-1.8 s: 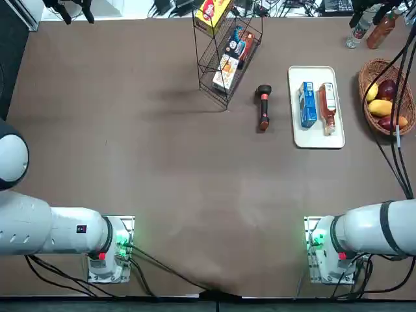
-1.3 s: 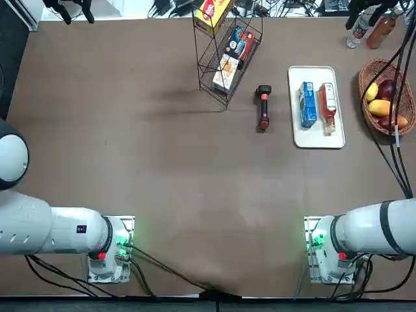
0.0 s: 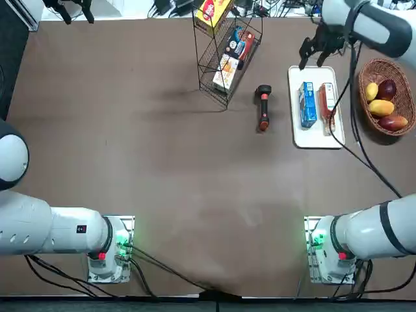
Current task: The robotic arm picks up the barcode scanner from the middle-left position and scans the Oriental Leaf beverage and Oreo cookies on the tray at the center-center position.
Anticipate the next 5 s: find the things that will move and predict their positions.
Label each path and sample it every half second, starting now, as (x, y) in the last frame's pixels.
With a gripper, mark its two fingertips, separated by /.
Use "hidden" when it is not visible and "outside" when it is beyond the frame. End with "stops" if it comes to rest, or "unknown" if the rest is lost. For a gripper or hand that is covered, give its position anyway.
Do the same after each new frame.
right gripper: (301, 69)/(319, 66) (293, 81)/(311, 77) (286, 84)/(304, 81) (282, 86)/(300, 83) (281, 87)/(299, 84) (281, 87)/(298, 84) (281, 88)/(298, 84) (280, 88)/(297, 85) (280, 89)/(296, 86) (279, 90)/(296, 87) (278, 93)/(295, 90)

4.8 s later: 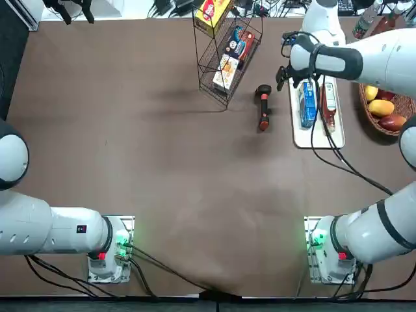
black and red barcode scanner: (264, 107) (264, 107) (264, 107) (264, 107) (264, 107) (264, 107) (263, 106) (263, 106) (263, 98) (273, 75) (298, 68)
right gripper: (279, 91)/(295, 88) (278, 94)/(294, 91) (277, 96)/(293, 92) (271, 96)/(287, 94) (259, 101)/(276, 99) (256, 106)/(272, 104) (257, 108)/(270, 106) (258, 109)/(268, 107) (259, 102)/(267, 101) (270, 79)/(279, 79) (295, 72)/(304, 72)

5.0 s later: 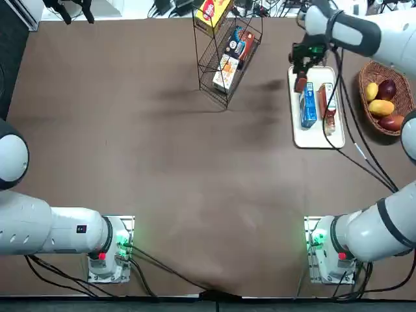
black and red barcode scanner: (298, 68) (310, 76) (318, 80) (325, 81) (338, 82) (342, 85) (339, 82) (312, 71) (286, 73) (272, 83) (267, 95)
right gripper: (295, 72)/(304, 72) (307, 79)/(316, 78) (316, 82)/(325, 80) (323, 83)/(332, 81) (337, 85)/(346, 82) (340, 88)/(349, 85) (338, 85)/(346, 83) (310, 75)/(318, 73) (284, 78)/(293, 76) (269, 88)/(278, 86) (264, 101)/(272, 99)

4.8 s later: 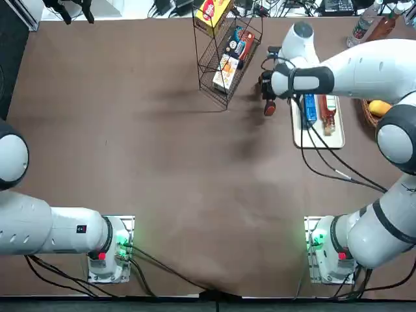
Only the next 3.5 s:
black and red barcode scanner: (267, 92) (267, 99) stops
right gripper: (264, 98)/(272, 96) (264, 105)/(272, 103) (262, 103)/(274, 101) (259, 100)/(275, 99) (269, 69)/(287, 69) (306, 33)/(327, 31) (327, 22)/(350, 20) (344, 16)/(368, 13)

